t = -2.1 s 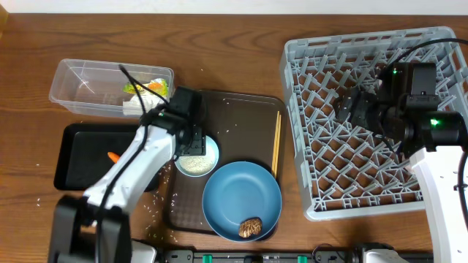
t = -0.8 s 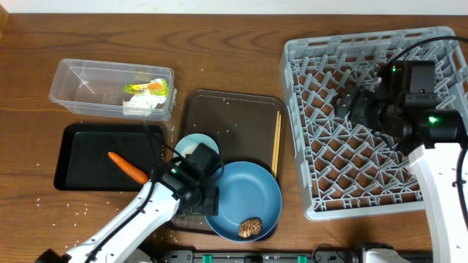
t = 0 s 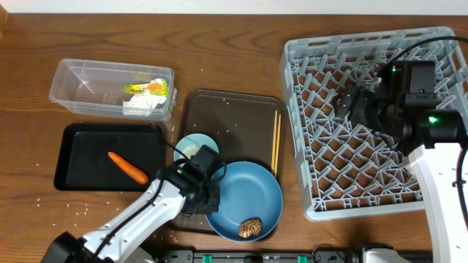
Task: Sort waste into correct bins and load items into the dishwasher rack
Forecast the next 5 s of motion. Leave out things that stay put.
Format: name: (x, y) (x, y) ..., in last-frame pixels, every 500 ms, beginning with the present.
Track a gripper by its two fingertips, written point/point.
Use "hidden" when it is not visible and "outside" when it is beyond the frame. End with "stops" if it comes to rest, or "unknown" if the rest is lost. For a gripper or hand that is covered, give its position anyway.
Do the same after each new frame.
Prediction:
large blue plate: (244, 202) (207, 189) (171, 177) (134, 163) (98, 146) (83, 137) (76, 132) (123, 126) (184, 119) (225, 115) (238, 115)
brown mushroom: (250, 228) (217, 213) (184, 198) (158, 186) hidden hidden (124, 142) hidden hidden hidden hidden
robot's left gripper: (211, 206)/(215, 207) (212, 207)/(213, 207) (185, 195)/(186, 195) (87, 177)/(88, 177) (72, 160)/(73, 159) (65, 148)/(66, 148) (58, 142)/(59, 142) (63, 137)/(64, 137) (109, 133)/(110, 133) (191, 118)/(192, 118) (195, 111)/(199, 111)
robot's right gripper: (335, 100)/(368, 113) (335, 101)/(368, 114) (335, 100)/(368, 113) (335, 97)/(369, 111) (335, 94)/(369, 107) (335, 90)/(370, 103) (335, 90)/(370, 103) (335, 91)/(369, 104) (321, 88)/(353, 96) (262, 110)/(283, 103) (269, 107)/(269, 107)

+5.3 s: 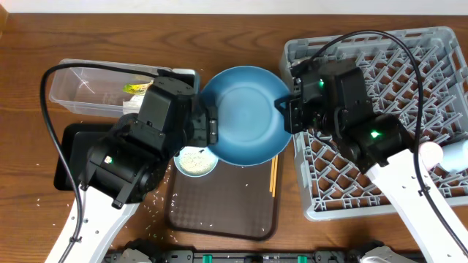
large blue plate: (246, 115) (348, 69) (442, 42) (435, 64) (414, 75) (394, 82) (380, 87) (373, 89) stops
robot's left gripper: (179, 107)/(218, 111) (170, 105)/(214, 109) (169, 110)/(213, 115) (169, 110)/(213, 115) (169, 111)/(213, 115) (168, 114)/(212, 118) (167, 119)/(211, 123) (167, 118)/(211, 124) (138, 143)/(184, 145) (165, 161)/(201, 162) (182, 158)/(198, 159)
robot's right gripper: (280, 103)/(281, 103) (404, 74)/(404, 74) outside (459, 49)/(459, 49) (428, 55)/(442, 48) (394, 64)/(413, 50) (363, 67)/(395, 48) (314, 87)/(354, 74) (263, 109)/(291, 105) (272, 101)/(303, 105) (283, 100)/(315, 106)

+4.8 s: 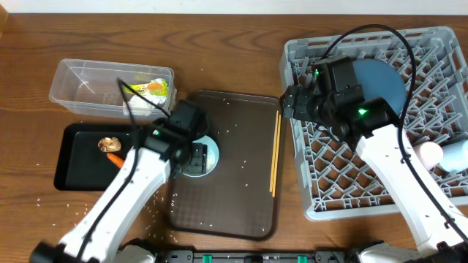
small light blue bowl: (197, 155) (197, 155) (197, 155) (200, 156) (209, 158) (204, 156) (197, 154) (184, 157) (141, 158) (105, 154) (85, 148)
white rice: (196, 162) (196, 162) (196, 162) (200, 163) (208, 164) (204, 163) (197, 161) (184, 163) hidden hidden (135, 161)
robot's left gripper: (175, 160)/(202, 162) (178, 156)/(192, 157) (173, 150)/(189, 151) (180, 151)/(193, 152) (192, 155)/(200, 155) (196, 158)/(199, 158) (184, 155)/(185, 155) (168, 152)/(169, 152) (113, 165)/(114, 165) (71, 167)/(71, 167) (71, 150)/(72, 150)

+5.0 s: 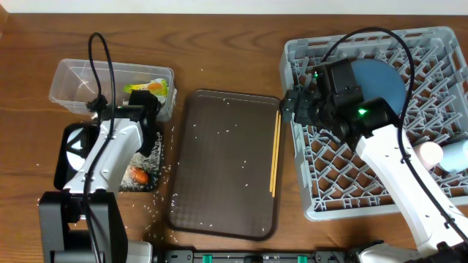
small light blue bowl: (85, 148) (82, 139) (79, 136) (83, 134) (110, 134) (168, 135) (204, 134) (208, 136) (195, 139) (205, 137) (214, 134)
robot's left gripper: (71, 150)/(72, 150) (70, 135)/(71, 135) (66, 123)/(66, 123) (69, 123)/(70, 123) (96, 130)/(97, 131) (145, 123)/(146, 123) (185, 125)/(186, 125) (189, 126)/(190, 126) (173, 131)/(174, 131) (172, 127)/(173, 127) (190, 126)/(191, 126)
robot's right gripper: (284, 104)/(319, 112) (283, 104)/(319, 112) (284, 105)/(319, 112) (284, 105)/(319, 113) (284, 106)/(319, 113) (268, 99)/(297, 100) (226, 117)/(246, 108) (230, 119)/(252, 112) (220, 123)/(243, 112) (216, 132)/(236, 120) (224, 123)/(228, 121)

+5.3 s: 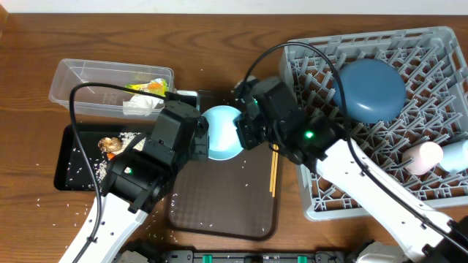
small light blue bowl: (220, 133) (292, 110) (327, 97) (334, 88) (336, 85) (337, 89) (335, 91) (337, 89) (336, 89) (325, 96) (319, 100)
robot's left gripper: (190, 125)/(204, 126) (182, 122)/(210, 125) (178, 124)/(208, 127) (177, 129)/(210, 133) stops
robot's right gripper: (240, 120)/(240, 120) (329, 101)/(329, 101) (360, 98)/(360, 98) (361, 97)/(361, 97) (352, 81)/(352, 81) (353, 82)/(353, 82) (348, 89)/(348, 89) (352, 82)/(352, 82) (350, 83)/(350, 83) (328, 97)/(336, 90) (307, 107)/(322, 93)

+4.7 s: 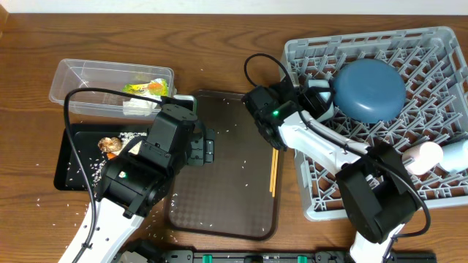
wooden chopstick: (274, 151) (274, 151) (274, 151) (274, 151) (274, 151) (274, 151) (274, 151) (272, 151) (266, 150) (256, 146) (245, 142)
robot's left gripper: (176, 130)/(212, 133) (176, 130)/(212, 134) (152, 129)/(191, 131) (106, 144)/(153, 136) stops
robot's right gripper: (320, 102)/(333, 91) (298, 104)/(315, 90) (261, 119)/(282, 107) (257, 146)/(270, 145) (270, 143)/(281, 144) (268, 145)/(273, 145) (270, 150)/(277, 150) (269, 149)/(275, 149) (274, 145)/(274, 145) (269, 116)/(269, 116) (254, 123)/(266, 121)

